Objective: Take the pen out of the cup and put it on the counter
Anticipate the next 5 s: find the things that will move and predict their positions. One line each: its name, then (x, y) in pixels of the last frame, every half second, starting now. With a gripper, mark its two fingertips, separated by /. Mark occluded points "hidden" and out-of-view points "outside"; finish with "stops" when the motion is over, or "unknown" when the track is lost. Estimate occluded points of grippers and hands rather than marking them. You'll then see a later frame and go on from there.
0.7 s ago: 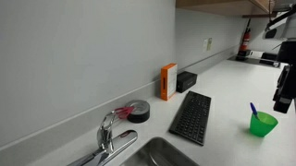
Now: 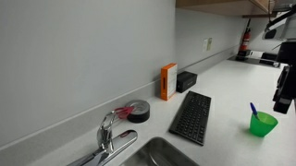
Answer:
blue-capped pen: (257, 118) (257, 118) (257, 118) (257, 118) (257, 118) (257, 118) (256, 117) (261, 116) (272, 117) (283, 118) (282, 121)
robot gripper: (280, 112)/(276, 101) (276, 111)/(275, 101) (272, 111)/(275, 102) (266, 112)/(273, 104) (256, 114)/(267, 107) (250, 113)/(260, 107) (250, 108)/(255, 106) (256, 104)/(259, 103) (268, 102)/(271, 102) (281, 101)/(283, 100) (280, 104)/(282, 103)

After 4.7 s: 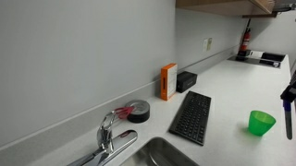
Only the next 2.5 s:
blue-capped pen: (288, 118) (277, 124) (266, 130) (256, 134) (247, 135) (240, 135)
robot gripper: (286, 101)/(288, 99) (274, 107)/(276, 106) (262, 114)/(264, 113) (250, 120)/(252, 118) (238, 120)/(242, 116) (229, 119)/(234, 115)

